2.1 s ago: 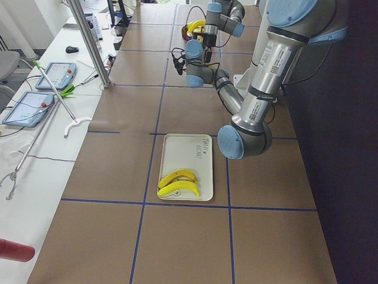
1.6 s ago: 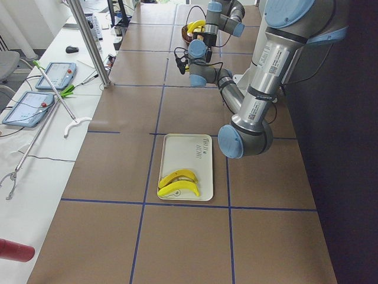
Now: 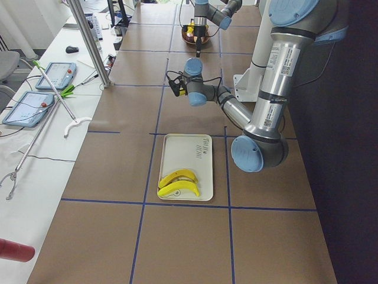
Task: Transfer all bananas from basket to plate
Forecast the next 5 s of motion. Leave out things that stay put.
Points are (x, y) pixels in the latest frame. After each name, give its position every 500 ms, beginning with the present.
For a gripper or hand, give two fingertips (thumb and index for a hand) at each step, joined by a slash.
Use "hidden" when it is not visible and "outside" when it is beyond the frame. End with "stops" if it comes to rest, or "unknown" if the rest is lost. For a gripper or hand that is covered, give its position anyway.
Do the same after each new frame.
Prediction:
yellow banana: (191, 91) (186, 122) (181, 152) (181, 161) (181, 165) stops
robot's left gripper: (186, 95)/(184, 90) (180, 130)/(177, 125) (177, 159)/(174, 155) (176, 170)/(170, 163) (174, 165)/(164, 152) (178, 140)/(170, 126) (181, 132)/(174, 118) stops
robot's right gripper: (197, 57)/(197, 55) (194, 51)/(193, 46) (194, 47)/(192, 41) (194, 47)/(192, 41) (194, 46)/(192, 40) (198, 40)/(195, 33) (200, 30)/(195, 24) (199, 22)/(194, 17) (202, 19)/(197, 15) (202, 20)/(199, 16) (200, 22)/(198, 19)

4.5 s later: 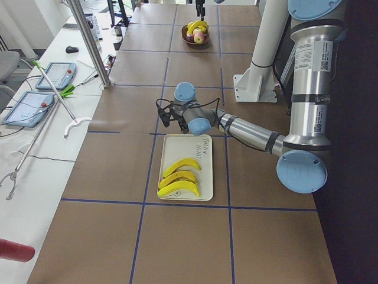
yellow banana: (197, 25) (197, 25) (197, 25) (197, 25) (197, 25) (196, 25) (194, 25) (190, 26) (185, 27) (182, 36) (182, 48)
robot's left gripper: (182, 131)/(175, 117) (182, 131)/(175, 116) (182, 130)/(175, 115) (183, 128)/(176, 114) (183, 128)/(176, 114) (183, 129)/(176, 114) (183, 128)/(176, 113) (184, 123)/(177, 108) (184, 105)/(180, 89) (188, 87)/(183, 72) (191, 74)/(183, 61)
robot's right gripper: (202, 20)/(198, 16) (200, 22)/(198, 19) (200, 24)/(198, 21) (201, 26)/(199, 23) (201, 27)/(200, 24) (201, 27)/(199, 25) (199, 23)/(197, 21) (195, 18)/(193, 17) (190, 24)/(188, 23) (187, 34)/(186, 34) (187, 47)/(187, 48)

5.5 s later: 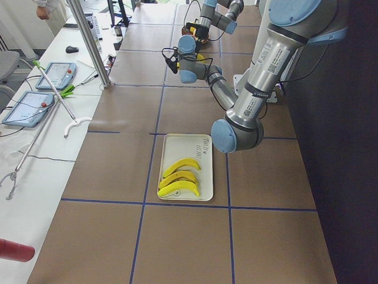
yellow banana: (191, 59) (193, 61) (195, 62) (196, 63) (196, 63) (196, 64) (187, 80) (178, 98) (178, 118) (178, 138) (177, 148)
human hand on the right: (48, 17)/(45, 20) (43, 16)/(41, 19) (38, 16)/(36, 19) (37, 16)/(35, 19) (37, 16)/(35, 19) (38, 16)/(35, 20) (37, 16)/(35, 20) (37, 16)/(34, 20) (37, 16)/(36, 20) (37, 17)/(39, 20) (39, 19)/(42, 22)
robot's left gripper: (188, 71)/(179, 59) (187, 74)/(179, 62) (189, 75)/(180, 64) (189, 75)/(181, 64) (187, 72)/(184, 66) (187, 72)/(184, 68) (184, 81)/(181, 76) (173, 102)/(169, 97) (169, 128)/(165, 123) (172, 145)/(168, 141) (176, 157)/(173, 153)
robot's right gripper: (193, 59)/(193, 60) (198, 63)/(197, 63) (199, 64)/(197, 64) (199, 64)/(197, 64) (200, 65)/(198, 65) (203, 64)/(199, 63) (201, 56)/(198, 54) (193, 45)/(192, 42) (193, 38)/(190, 33) (194, 26)/(189, 20) (194, 24)/(189, 18)

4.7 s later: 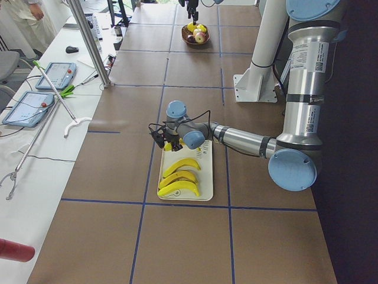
yellow banana: (178, 144) (177, 149) (177, 155) stops
human hand on the right: (37, 17)/(40, 20) (40, 20)/(43, 23) (42, 23)/(45, 26) (42, 25)/(46, 28) (34, 22)/(37, 25) (25, 19)/(28, 22) (20, 18)/(23, 21) (21, 19)/(24, 22) (24, 20)/(27, 23) (30, 21)/(33, 24) (41, 21)/(44, 24)
robot's left gripper: (174, 150)/(170, 145) (176, 159)/(172, 154) (176, 160)/(168, 147) (177, 175)/(172, 159) (179, 195)/(180, 176) (183, 203)/(187, 183) (190, 208)/(193, 187) (192, 215)/(195, 193) stops
robot's right gripper: (194, 25)/(189, 19) (194, 24)/(189, 18) (194, 23)/(190, 17) (195, 17)/(190, 11) (194, 10)/(189, 5) (195, 7)/(190, 3) (195, 5)/(192, 1) stops

